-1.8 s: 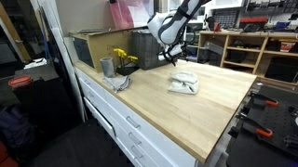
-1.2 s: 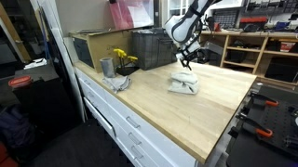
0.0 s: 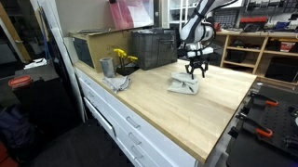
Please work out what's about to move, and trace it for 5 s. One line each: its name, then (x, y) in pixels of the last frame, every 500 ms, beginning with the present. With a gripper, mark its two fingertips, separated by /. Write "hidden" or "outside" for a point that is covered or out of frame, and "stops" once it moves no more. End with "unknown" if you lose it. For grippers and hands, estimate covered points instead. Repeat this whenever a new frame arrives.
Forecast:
gripper: (203, 77)/(193, 79) (199, 80)/(196, 80) (198, 79)/(198, 79) (198, 78)/(194, 78) (196, 77)/(196, 77) (196, 77)/(196, 77) (190, 77)/(190, 77) (180, 77)/(179, 77) (178, 79)/(173, 80) (186, 75)/(175, 78) (193, 76)/(183, 81)

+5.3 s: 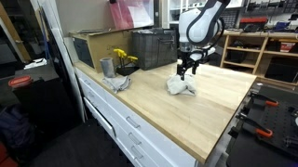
off-white cloth: (182, 84) (182, 84) (182, 84) (182, 84) (181, 85) (180, 85) (178, 86) (175, 82) (173, 79) (174, 78) (178, 81)
gripper: (193, 74)/(183, 80) (193, 74)/(183, 79) (186, 79)/(181, 85) (184, 82)/(182, 90) (183, 86)/(180, 94) (181, 89)/(180, 94) (175, 90)/(175, 91) (166, 82)/(165, 82) (166, 71)/(165, 71) (175, 70)/(174, 69) (184, 72)/(184, 72)

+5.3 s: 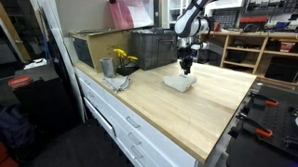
gripper: (188, 73)/(186, 75) (183, 69)/(178, 73) (179, 70)/(173, 74) (185, 77)/(179, 80) (192, 81)/(191, 81) (190, 88)/(189, 88) (187, 85)/(187, 85) (180, 77)/(179, 77) (175, 65)/(175, 65) (177, 71)/(173, 73) (177, 68)/(169, 70)

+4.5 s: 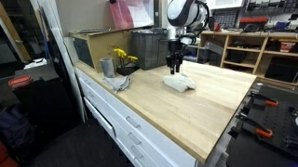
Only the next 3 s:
gripper: (177, 73)/(173, 74) (177, 67)/(169, 69) (177, 61)/(169, 62) (174, 60)/(166, 61) (179, 49)/(170, 49) (185, 39)/(177, 38) (192, 29)/(183, 27)

